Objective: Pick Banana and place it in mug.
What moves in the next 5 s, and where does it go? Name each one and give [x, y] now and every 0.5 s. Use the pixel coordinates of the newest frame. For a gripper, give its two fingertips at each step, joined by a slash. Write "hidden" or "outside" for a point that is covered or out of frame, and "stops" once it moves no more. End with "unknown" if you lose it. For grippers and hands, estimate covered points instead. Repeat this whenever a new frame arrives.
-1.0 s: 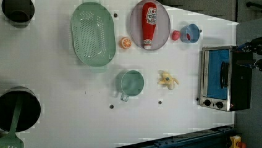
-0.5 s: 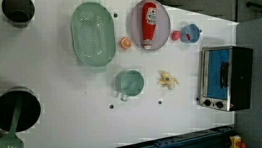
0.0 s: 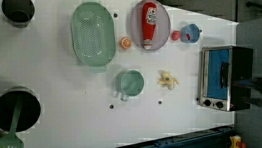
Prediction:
yellow peeled toy banana: [168, 81] [168, 81] [168, 81] [167, 81] [170, 80] [177, 81] [219, 75] [206, 79] [175, 81] [145, 82] [139, 82]
black robot gripper: [232, 84]/[242, 99] [186, 87]/[200, 96] [170, 81]/[183, 84] [160, 82]/[170, 82] [165, 83]/[172, 83] [174, 84]/[180, 84] [213, 79]/[219, 80] [200, 84]/[206, 85] [171, 85]/[176, 86] [141, 86]/[146, 86] [148, 82]/[157, 87]

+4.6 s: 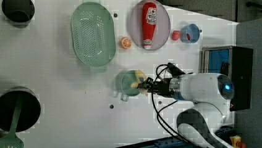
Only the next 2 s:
yellow peeled toy banana: [141, 83] [139, 82] [136, 82] stops
black robot gripper: [137, 86]/[143, 86] [150, 82]/[159, 87] [163, 77]/[175, 88] [210, 59]/[223, 77] [242, 64]/[252, 81]

